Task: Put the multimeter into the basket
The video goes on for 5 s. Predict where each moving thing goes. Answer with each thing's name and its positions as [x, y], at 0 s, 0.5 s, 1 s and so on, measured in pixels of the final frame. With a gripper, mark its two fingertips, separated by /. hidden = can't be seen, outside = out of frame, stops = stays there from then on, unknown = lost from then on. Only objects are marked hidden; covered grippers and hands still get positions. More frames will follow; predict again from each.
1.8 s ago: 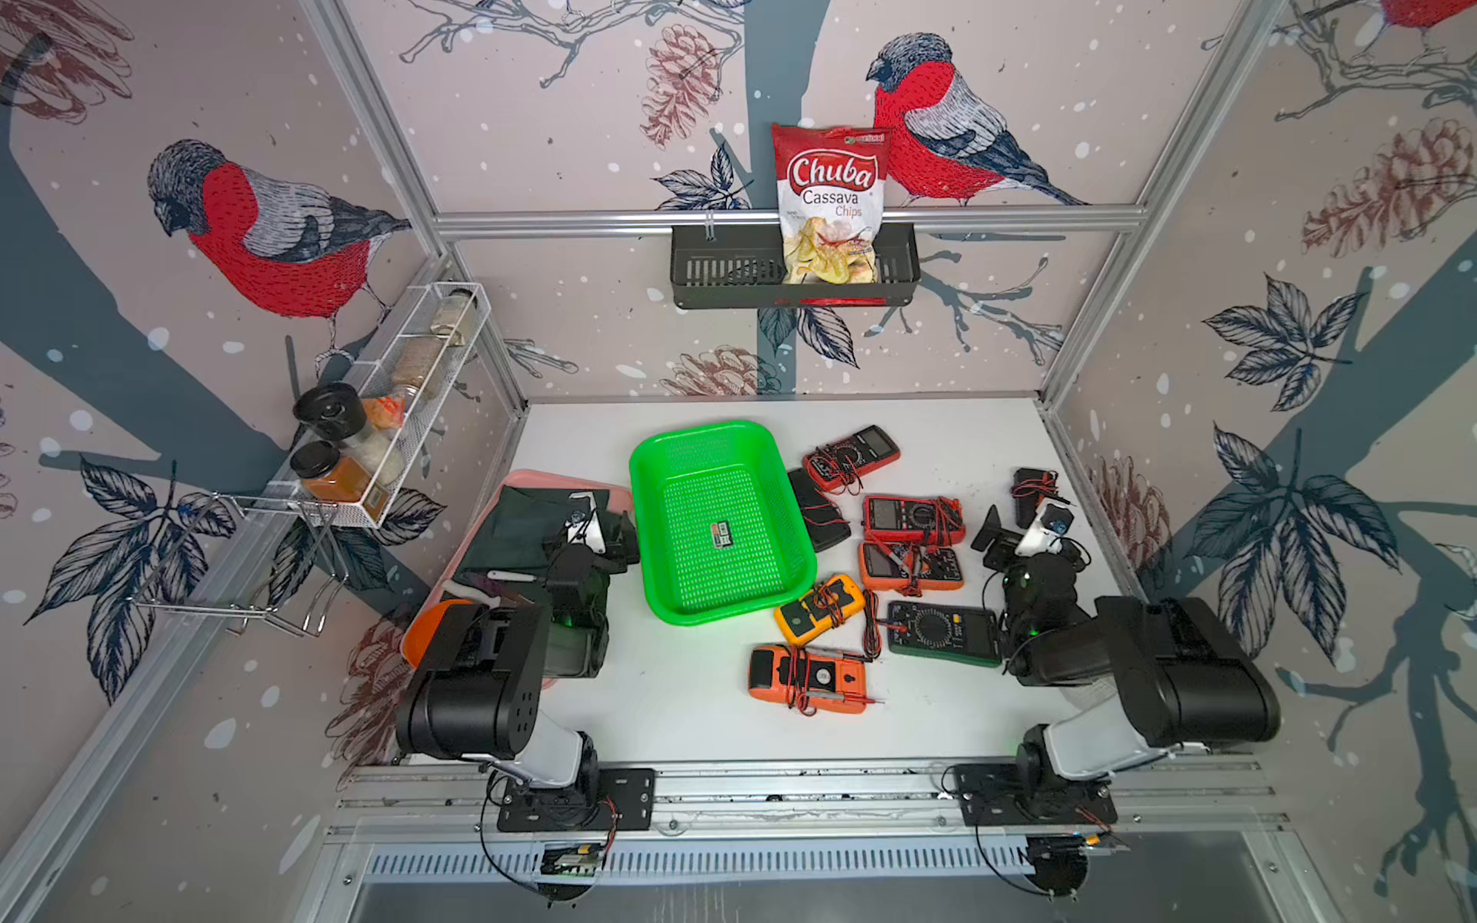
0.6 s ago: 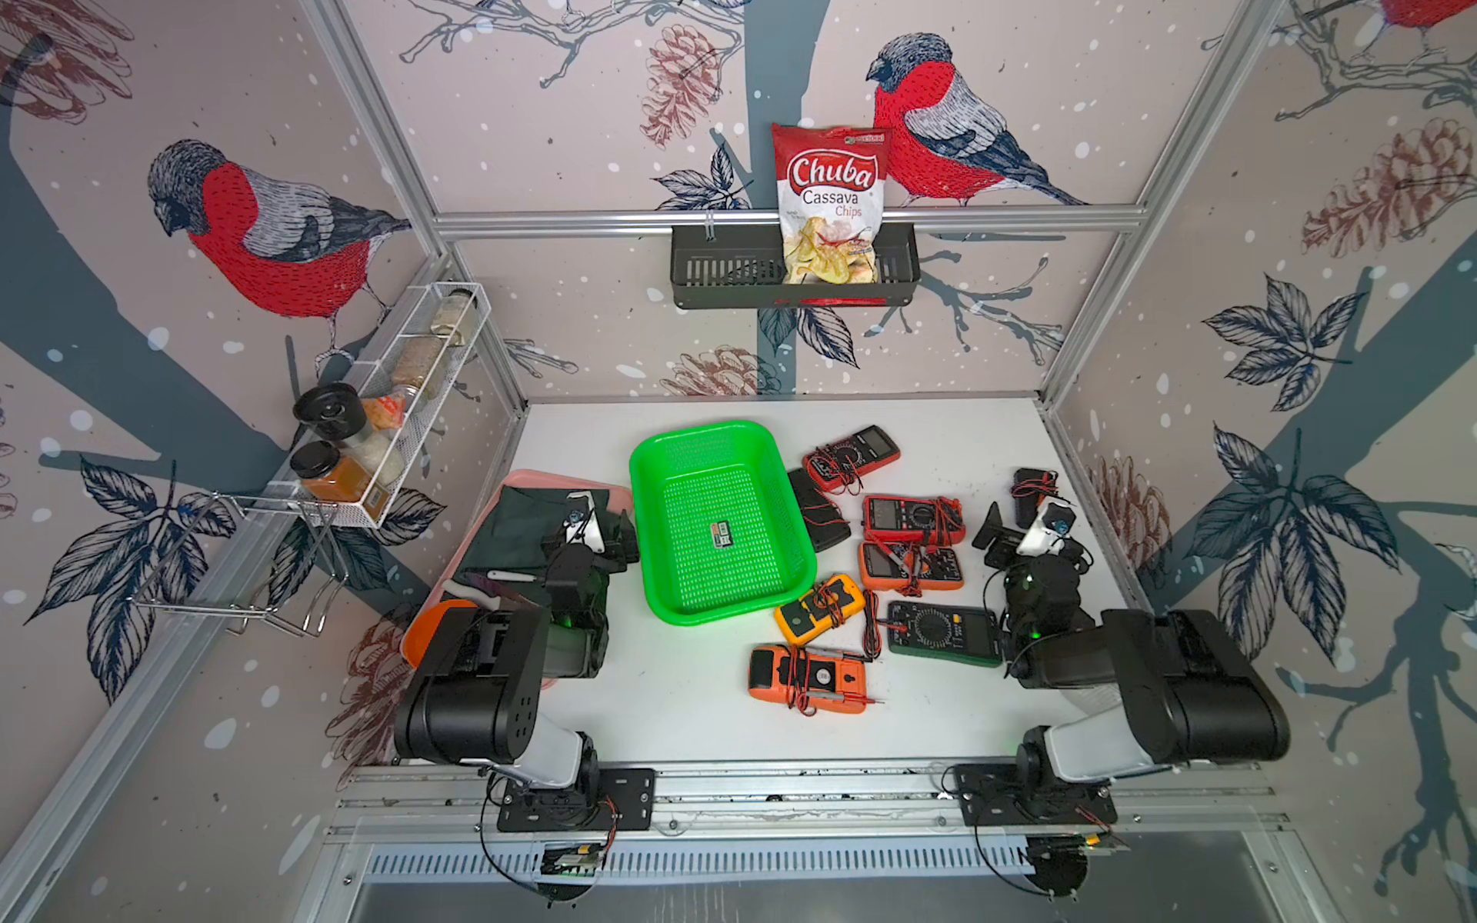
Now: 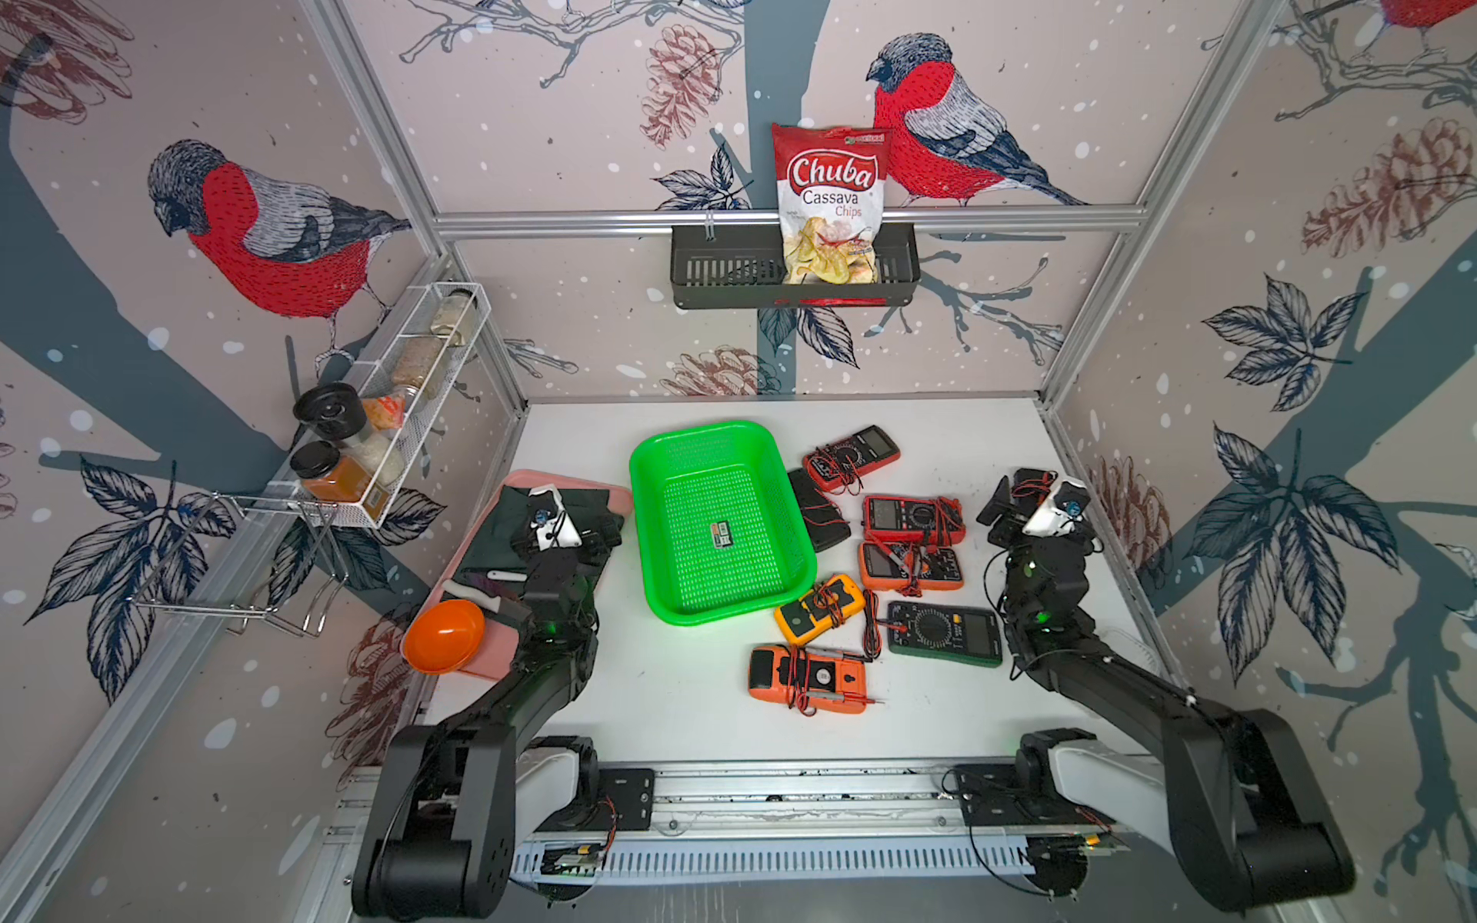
orange multimeter: [808, 676] [808, 676] [808, 676] [808, 676] [808, 676] [808, 676] [808, 677] [818, 674] [835, 667] [763, 542] [716, 481]
robot's left gripper: [536, 509]/[596, 493] [584, 462]/[644, 461] [724, 471]/[767, 513] [798, 583]/[818, 646] [817, 637]/[821, 704] [816, 644]/[817, 708] [813, 651]/[812, 714] [817, 656]/[816, 712] [844, 627]/[843, 691] [760, 493]/[779, 547] [703, 450]/[721, 497]
robot's right gripper: [1004, 480]/[1066, 503] [1025, 482]/[1083, 516] [1011, 488]/[1066, 524] [999, 497]/[1053, 531] [997, 508]/[1052, 542] [995, 514]/[1048, 548] [987, 515]/[1040, 547] [987, 516]/[1039, 548] [1001, 507]/[1054, 541] [1010, 502]/[1062, 537] [1013, 501]/[1066, 537]

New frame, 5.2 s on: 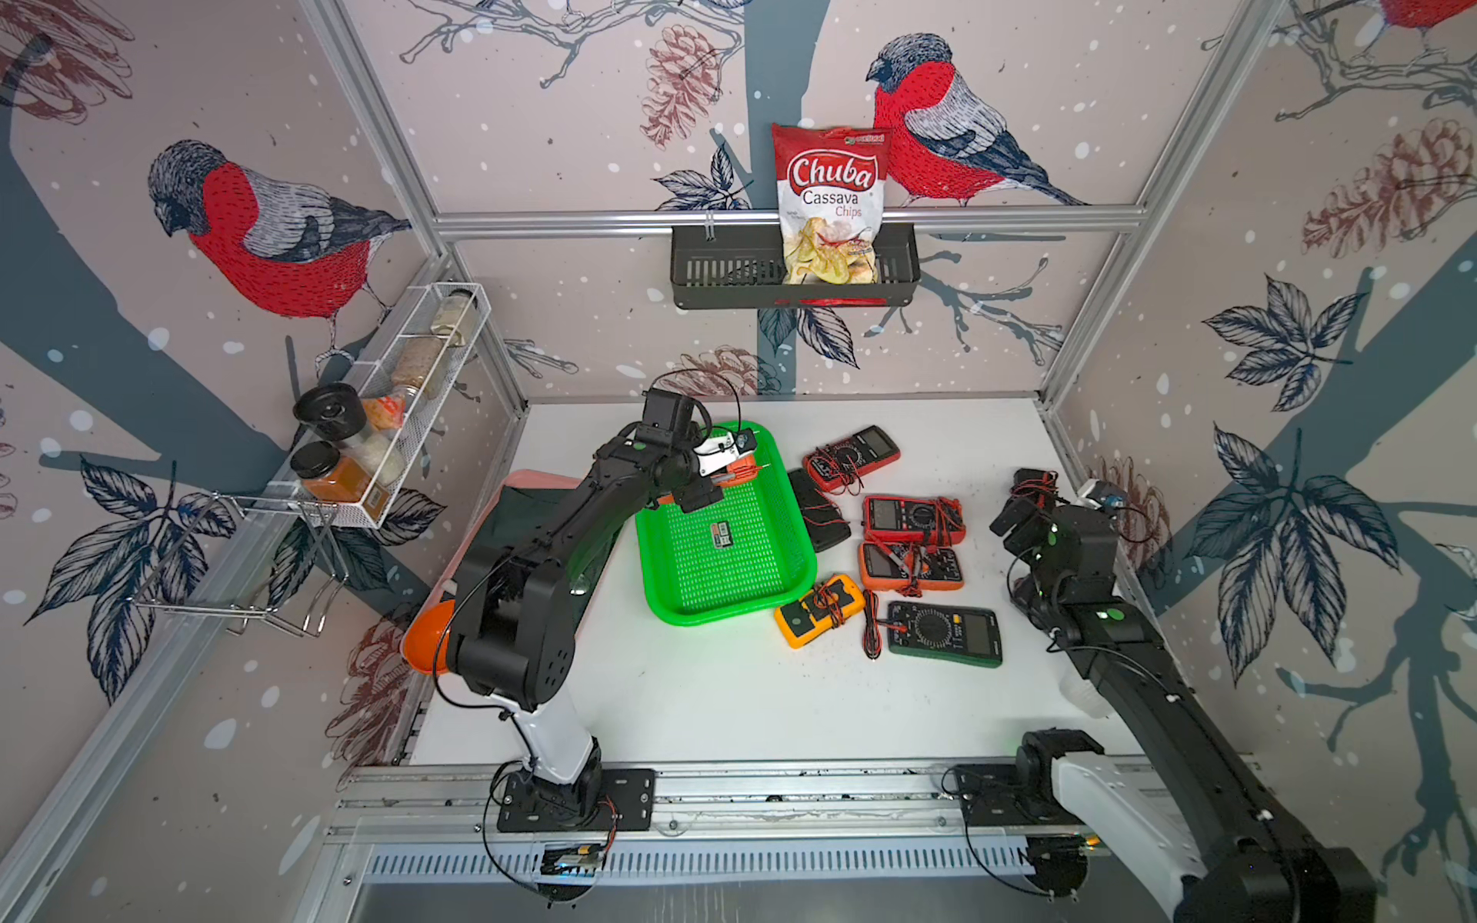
red multimeter: [912, 519] [912, 519] [912, 519] [912, 519] [912, 519] [912, 519] [912, 519] [912, 519] [907, 515] [903, 510] [900, 489]
robot's left gripper: [703, 445]/[719, 490] [710, 460]/[720, 502] [705, 461]/[717, 500] [698, 459]/[713, 501] [694, 433]/[714, 480] [716, 440]/[760, 480] [719, 478]/[771, 504] [718, 480]/[771, 502] [723, 479]/[775, 501] [744, 470]/[796, 492] [800, 450]/[841, 491]
robot's right gripper: [1013, 499]/[1066, 535] [1015, 502]/[1069, 539] [1013, 503]/[1067, 539] [1011, 501]/[1064, 537] [1003, 503]/[1057, 538] [975, 512]/[1028, 542] [955, 503]/[993, 535] [934, 509]/[959, 536] [926, 506]/[941, 525] [929, 499]/[940, 513] [933, 476]/[946, 487]

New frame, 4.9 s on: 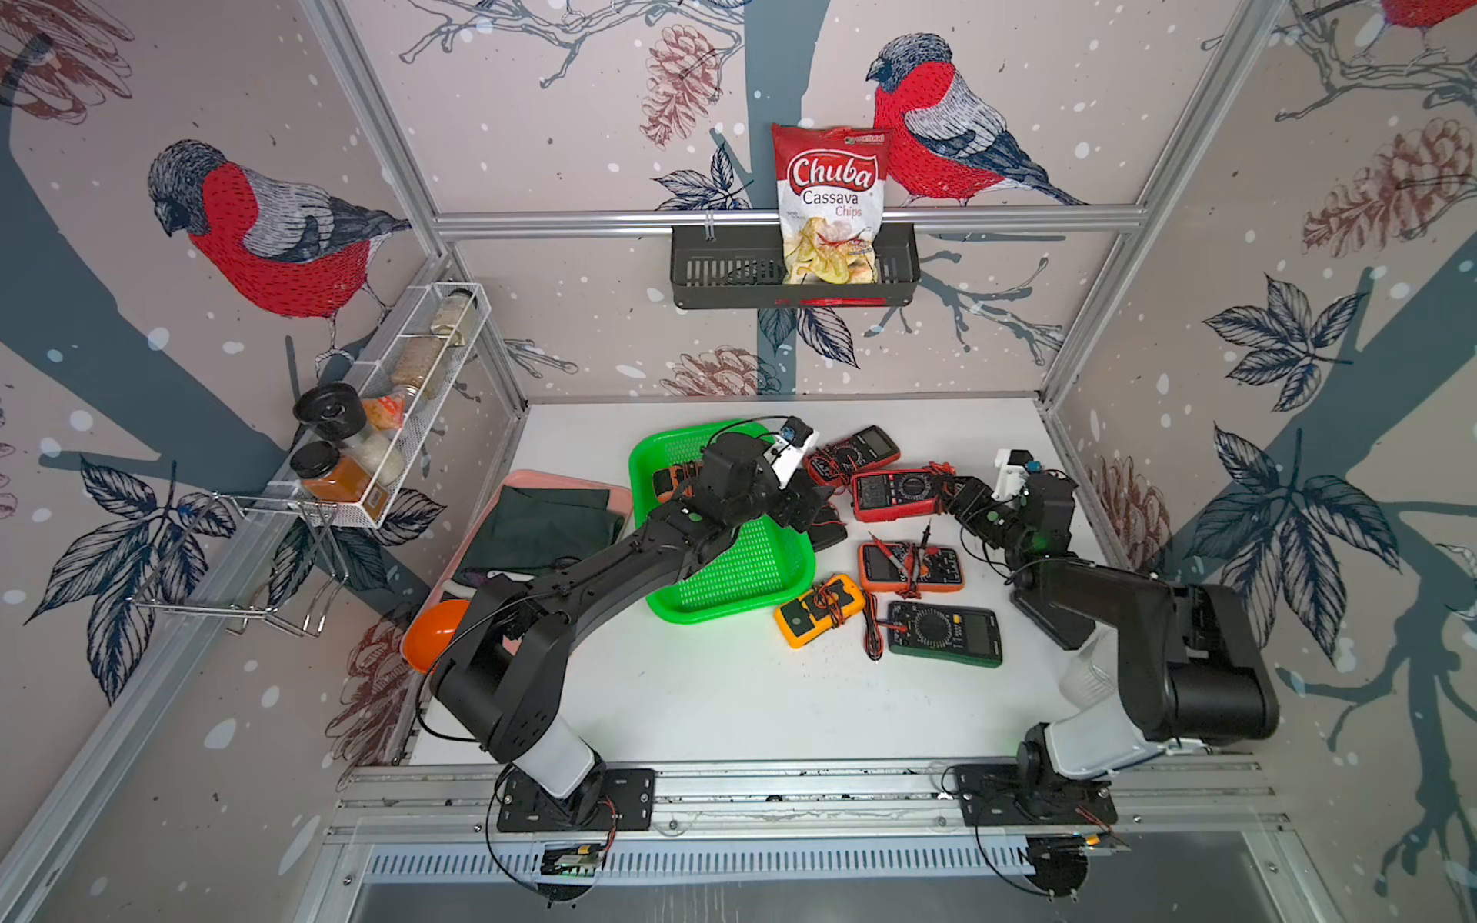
red multimeter: [902, 489] [886, 487] [880, 497] [874, 501] [867, 496] [864, 494] [858, 492] [793, 484] [718, 511] stops
robot's left gripper: [790, 451]/[833, 489] [852, 436]/[878, 491] [872, 449]/[886, 508] [875, 461]/[885, 519] [858, 459]/[873, 516] [858, 460]/[874, 515] [857, 470]/[868, 508] [792, 448]/[806, 493] [717, 492]/[730, 531] [719, 498]/[732, 533] [711, 487]/[728, 531]
robot's right gripper: [933, 480]/[945, 491] [917, 469]/[932, 477] [906, 477]/[923, 483] [899, 484]/[918, 489] [897, 474]/[917, 478] [887, 471]/[907, 474] [881, 472]/[901, 475] [876, 456]/[913, 459] [911, 453]/[955, 465] stops

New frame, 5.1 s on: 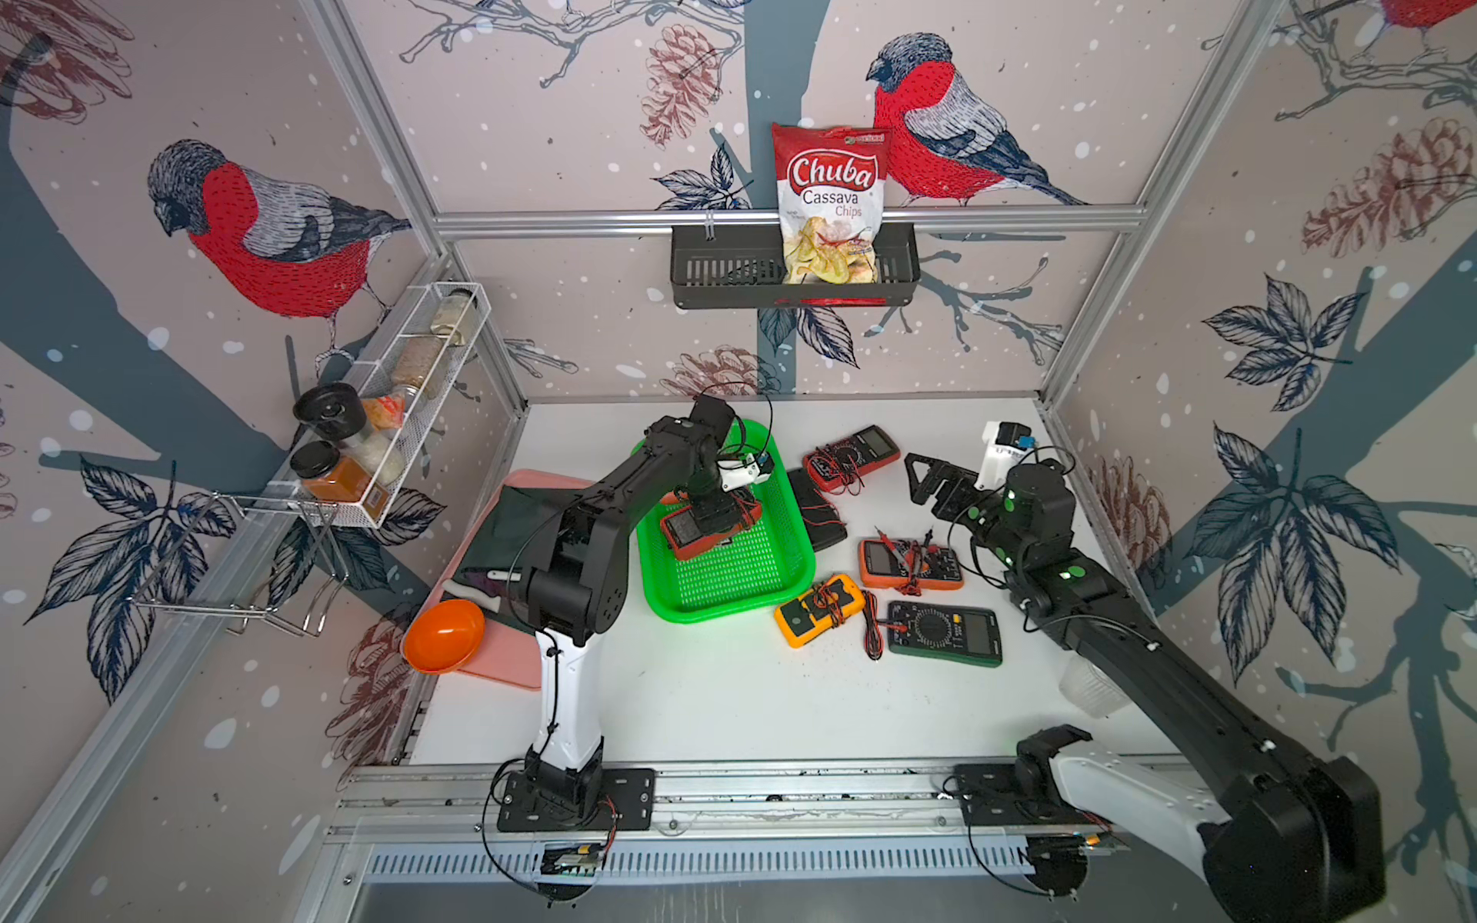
yellow multimeter: [819, 609] [819, 609] [819, 609] [819, 609] [819, 609] [820, 612] [823, 619] [826, 628] [845, 609] [801, 531] [720, 521]
robot's left gripper: [709, 484]/[726, 528] [689, 481]/[709, 526] [700, 442]/[740, 484] [803, 516]/[851, 556] [827, 555]/[873, 594] [831, 572]/[873, 613] [818, 583]/[858, 626] [817, 614]/[846, 646] [834, 587]/[862, 623] [788, 500]/[819, 536] [709, 494]/[731, 531]
robot's right gripper: [909, 457]/[955, 471] [916, 458]/[961, 473] [924, 475]/[971, 495] [977, 493]/[1023, 525] [988, 501]/[1036, 534] stops

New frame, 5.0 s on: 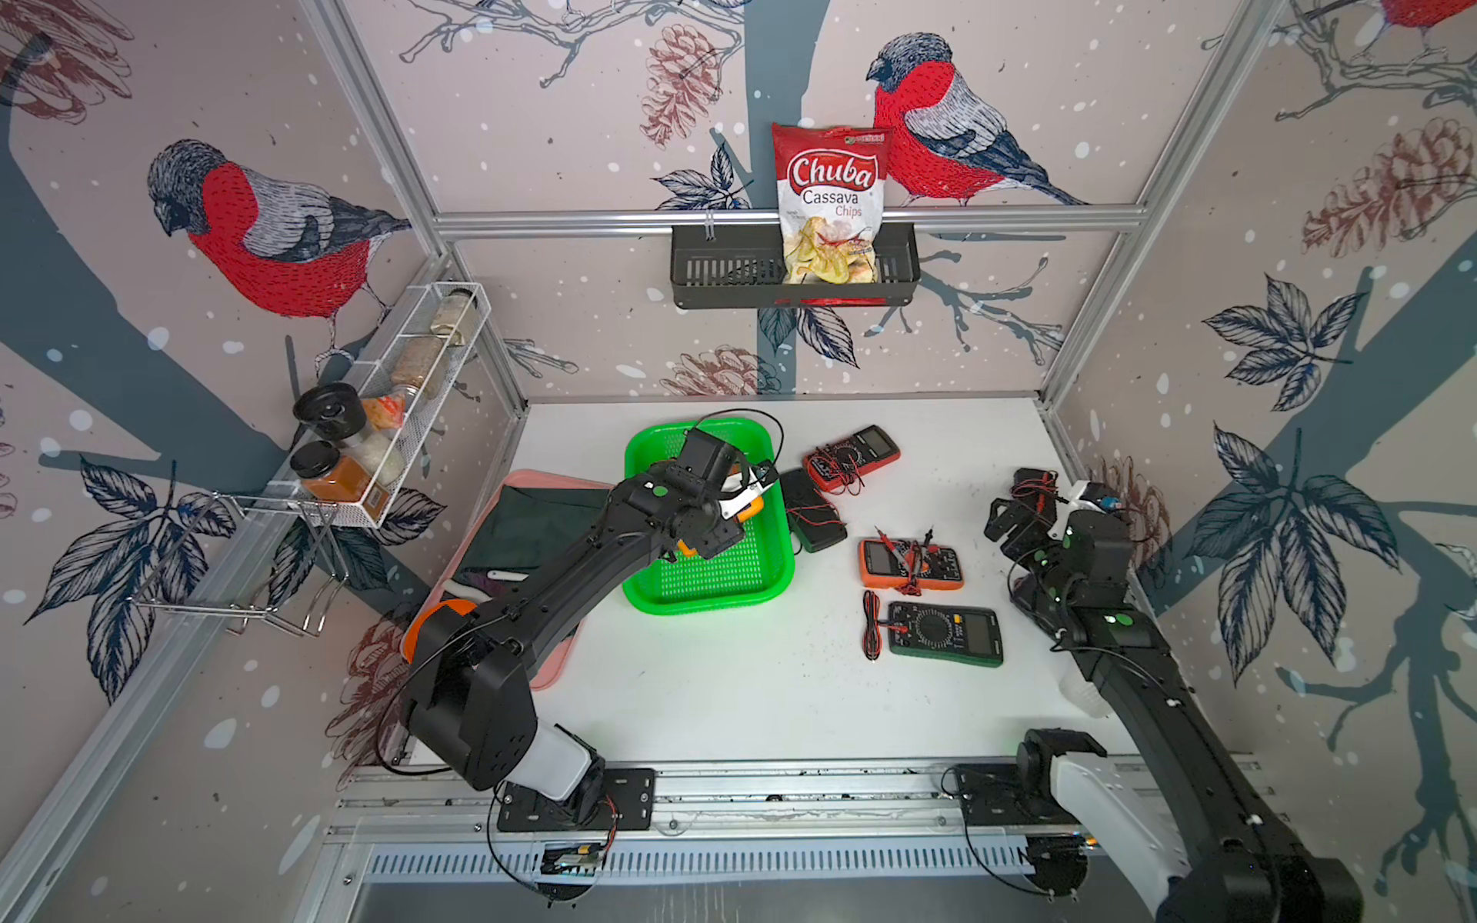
yellow multimeter: [720, 521] [716, 553] [717, 570] stops
robot's left gripper: [709, 494]/[731, 531] [714, 534]/[728, 570] [716, 558]/[730, 591] [716, 543]/[737, 588] [698, 496]/[733, 543] [733, 475]/[782, 513] [830, 496]/[871, 541] [837, 515]/[872, 559] stops
robot's right gripper: [996, 503]/[1043, 535] [997, 502]/[1045, 534] [1000, 502]/[1048, 534] [998, 504]/[1047, 537] [979, 518]/[1024, 549] [950, 518]/[989, 549] [940, 524]/[977, 554] [937, 540]/[974, 571] [928, 545]/[955, 573] [927, 544]/[945, 567] [917, 547]/[925, 569]

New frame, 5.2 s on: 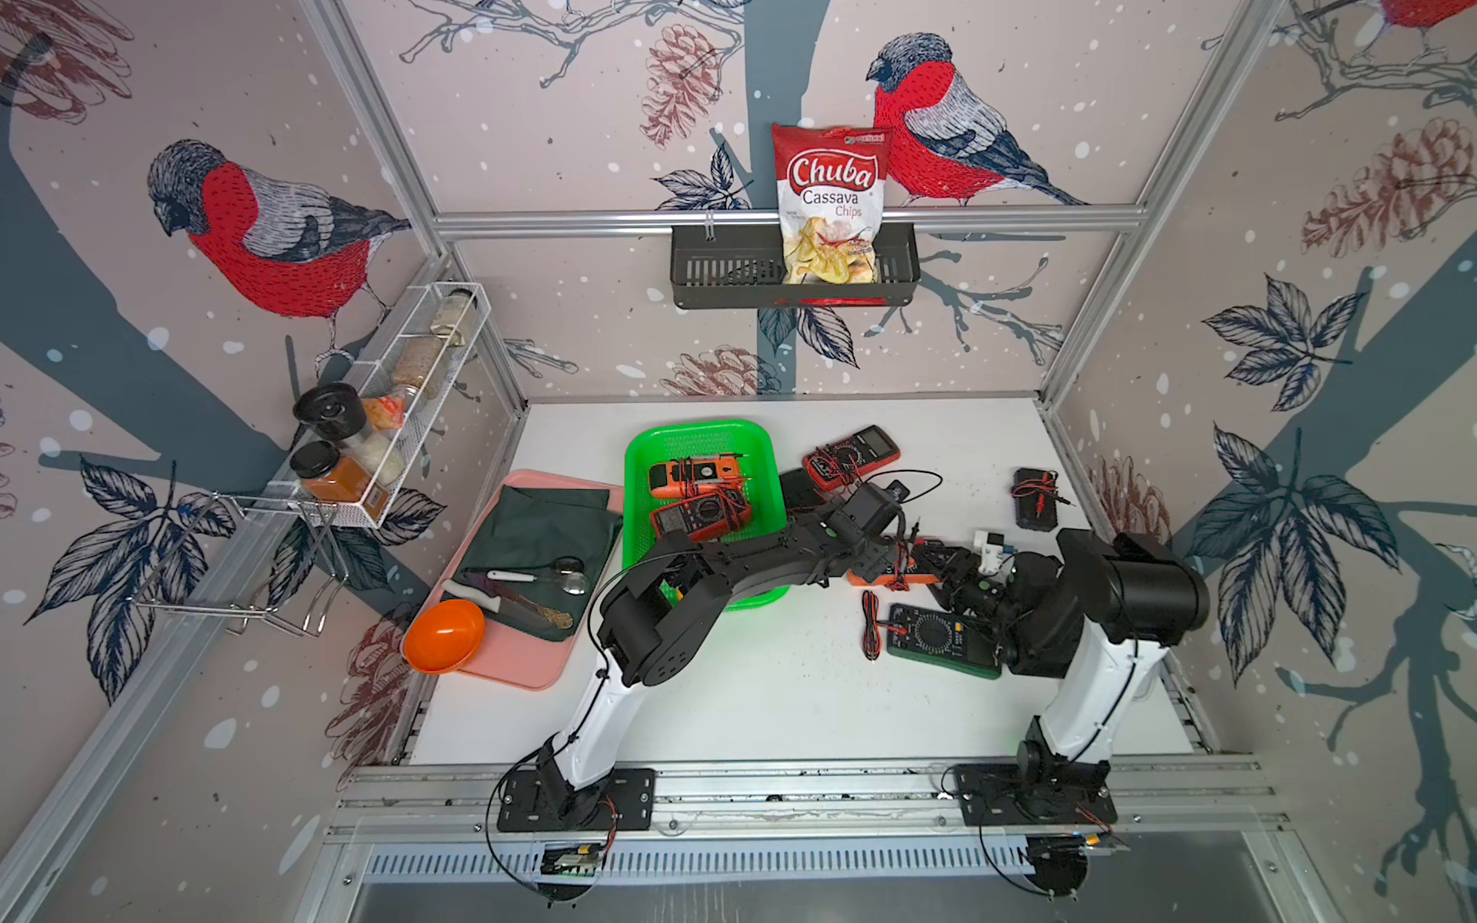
orange and dark grey multimeter: [898, 563] [891, 545] [878, 507] [833, 472] [767, 486] [723, 520] [711, 542] stops
robot's left gripper: [844, 520]/[881, 557] [835, 517]/[873, 556] [810, 481]/[858, 518] [713, 465]/[775, 487] [656, 509]/[721, 523] [616, 519]/[685, 522] [629, 523]/[696, 530] [648, 515]/[713, 525] [654, 515]/[718, 526] [664, 516]/[725, 529] [667, 513]/[728, 526]
robot's right gripper: [914, 549]/[916, 567] [911, 543]/[910, 556] [899, 499]/[903, 507] [855, 459]/[863, 465] [785, 453]/[795, 458] [725, 513]/[737, 518] [711, 536]/[723, 543] [715, 530]/[742, 541] [726, 532]/[752, 539] stops

